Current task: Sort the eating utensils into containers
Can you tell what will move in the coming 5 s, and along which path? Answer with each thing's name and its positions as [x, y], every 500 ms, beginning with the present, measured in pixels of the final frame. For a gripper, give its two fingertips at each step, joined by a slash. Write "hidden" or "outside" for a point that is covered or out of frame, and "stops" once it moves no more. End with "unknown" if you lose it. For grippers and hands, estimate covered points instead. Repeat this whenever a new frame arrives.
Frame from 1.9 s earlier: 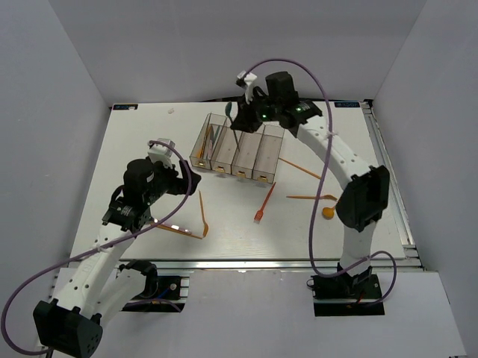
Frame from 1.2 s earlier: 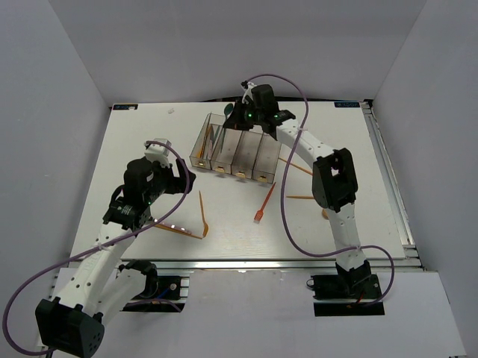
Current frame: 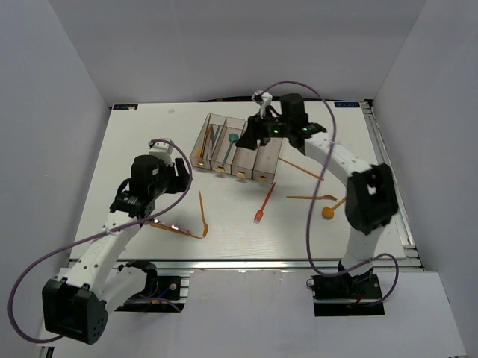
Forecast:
shiny gold metal spoon: hidden [160, 194] [160, 194] [159, 192] [159, 190] [161, 171] [203, 138] [223, 130] [229, 141] [232, 148] [232, 148]
robot's left gripper: [174, 176]/[191, 177] [157, 187]/[171, 187] [154, 187]/[165, 193] [159, 189]/[167, 194] [164, 186]/[165, 187] [164, 166]/[165, 166] [208, 134]/[209, 134] [226, 126]/[227, 126] [227, 128]/[232, 129] [218, 135]/[230, 136] [179, 174]/[192, 167]
robot's right gripper: [235, 144]/[243, 138] [263, 183]/[259, 162] [274, 183]/[270, 161] [276, 185]/[272, 162] [278, 189]/[276, 165] [279, 191]/[279, 167] [280, 188]/[283, 165] [281, 187]/[286, 164] [281, 187]/[286, 165] [281, 189]/[286, 167] [282, 194]/[286, 171]

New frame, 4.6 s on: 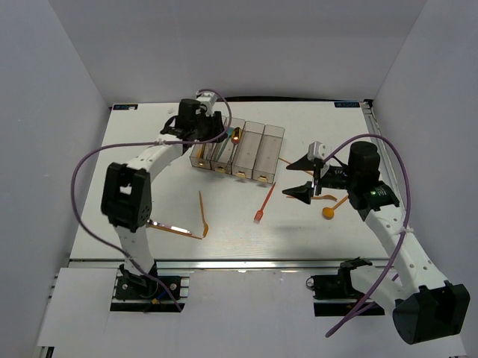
silver spoon with pink handle: [162, 225] [162, 225] [162, 225] [163, 225] [163, 225] [164, 225] [165, 224] [166, 222] [167, 212] [167, 191] [192, 158]
robot's left gripper: [216, 134]/[227, 135] [174, 182]/[188, 172] [170, 227]/[184, 207] [168, 232]/[180, 216] [166, 230]/[177, 216] [167, 226]/[176, 214] [168, 225]/[178, 213] [168, 226]/[177, 215] [171, 216]/[174, 212] [172, 202]/[173, 200] [187, 159]/[189, 159]

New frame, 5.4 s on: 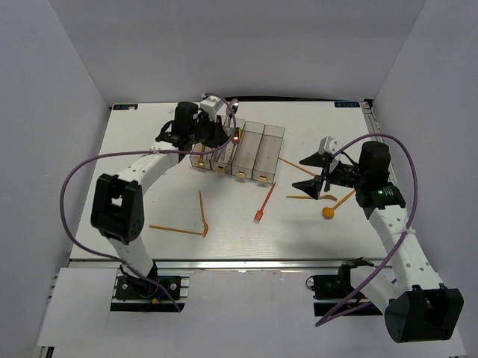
silver spoon with pink handle: [229, 128] [229, 138] [229, 147] [229, 147] [229, 147] [229, 147] [229, 147] [229, 147] [229, 147] hidden hidden
orange spoon: [337, 205] [337, 205] [337, 205] [337, 205] [337, 205] [338, 205] [336, 208] [303, 190] [272, 166] [268, 163] [269, 168]
robot's left gripper: [226, 138]/[228, 138] [227, 142]/[228, 143] [219, 141]/[234, 147] [190, 157]/[211, 167] [186, 175]/[207, 185] [186, 174]/[207, 185] [185, 174]/[206, 184] [194, 175]/[213, 186] [227, 176]/[238, 179] [260, 164]/[269, 168] [276, 164]/[276, 164]
robot's right gripper: [292, 183]/[299, 162] [294, 182]/[303, 162] [297, 182]/[306, 161] [311, 191]/[318, 168] [339, 208]/[333, 190] [344, 209]/[339, 195] [345, 204]/[345, 203] [312, 192]/[312, 191] [271, 172]/[271, 171] [267, 176]/[267, 175] [268, 180]/[270, 176]

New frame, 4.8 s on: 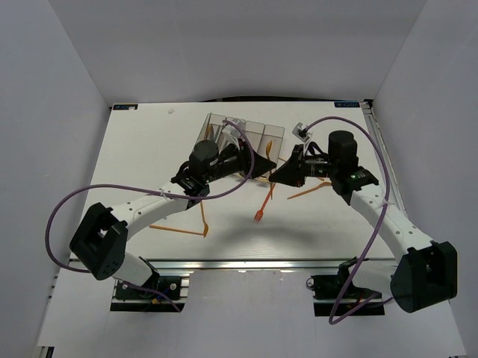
orange spoon: [270, 168] [257, 158] [228, 133] [231, 144] stops
orange fork: [204, 215] [204, 215] [204, 215] [204, 215] [204, 215] [204, 215] [203, 215] [202, 215] [213, 190] [233, 156] [249, 141]
orange chopstick: [176, 230] [176, 230] [176, 230] [176, 230] [176, 230] [176, 230] [171, 228] [165, 227] stops
robot's left gripper: [271, 161]/[275, 164] [268, 157]/[268, 157] [232, 127]/[232, 127] [224, 137]/[234, 140] [207, 155]/[218, 157] [190, 212]/[205, 210] [198, 213]/[207, 211] [202, 211]/[202, 211] [209, 203]/[209, 203] [249, 135]/[249, 135] [249, 138]/[252, 139]
robot's right gripper: [268, 178]/[268, 177] [280, 184]/[286, 166] [287, 189]/[293, 167] [289, 189]/[296, 167] [290, 190]/[297, 168] [290, 190]/[298, 168] [291, 190]/[299, 168] [291, 190]/[299, 168] [291, 190]/[300, 168] [294, 188]/[303, 166] [294, 188]/[304, 166]

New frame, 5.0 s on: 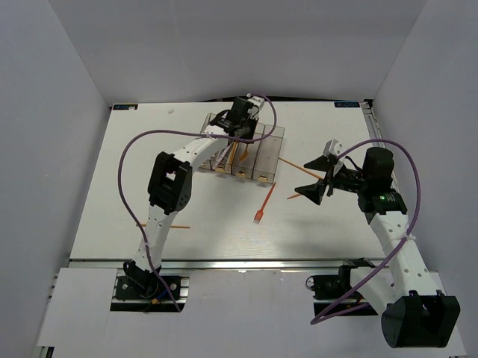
orange fork: [249, 140] [254, 151] stops
red fork: [264, 204] [264, 204] [264, 204] [264, 202] [263, 201] [261, 194] [252, 136] [249, 147] [245, 152] stops
robot's left gripper: [250, 138]/[252, 138] [243, 147]/[249, 150] [252, 195]/[260, 200] [257, 197]/[267, 203] [264, 200]/[266, 201] [264, 196]/[265, 196] [252, 131]/[253, 131] [246, 141]/[254, 143] [239, 151]/[241, 152] [210, 177]/[220, 182] [206, 172]/[217, 179]
robot's right gripper: [294, 188]/[304, 166] [296, 187]/[305, 165] [299, 185]/[309, 163] [301, 184]/[312, 162] [301, 184]/[312, 162] [301, 184]/[312, 162] [301, 184]/[312, 162] [301, 183]/[312, 162] [307, 205]/[307, 181] [312, 196]/[309, 181] [312, 191]/[312, 186]

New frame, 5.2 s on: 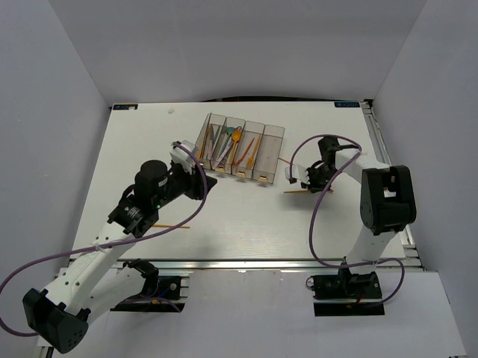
orange fork: [309, 191] [290, 191] [276, 183] [271, 168] [251, 147] [245, 150] [249, 154] stops
orange chopstick: [301, 169] [301, 169] [301, 169] [301, 169] [301, 169] [301, 169] [301, 169] [301, 170] [305, 173] [297, 162] [282, 148]
robot's left gripper: [206, 173]/[217, 179] [231, 174]/[239, 176] [269, 170]/[277, 171] [275, 164]/[276, 164] [247, 123]/[248, 123] [239, 139]/[251, 143] [225, 138]/[244, 143] [179, 173]/[204, 177] [174, 174]/[199, 178] [172, 174]/[198, 178] [168, 174]/[193, 177]
robot's right gripper: [311, 192]/[311, 191] [287, 191]/[287, 191] [274, 184]/[274, 183] [276, 190]/[277, 181] [286, 186]/[289, 173] [289, 183]/[294, 170] [292, 171]/[306, 157] [298, 174]/[306, 164] [302, 171]/[302, 171] [302, 154]/[302, 154] [275, 145]/[275, 145]

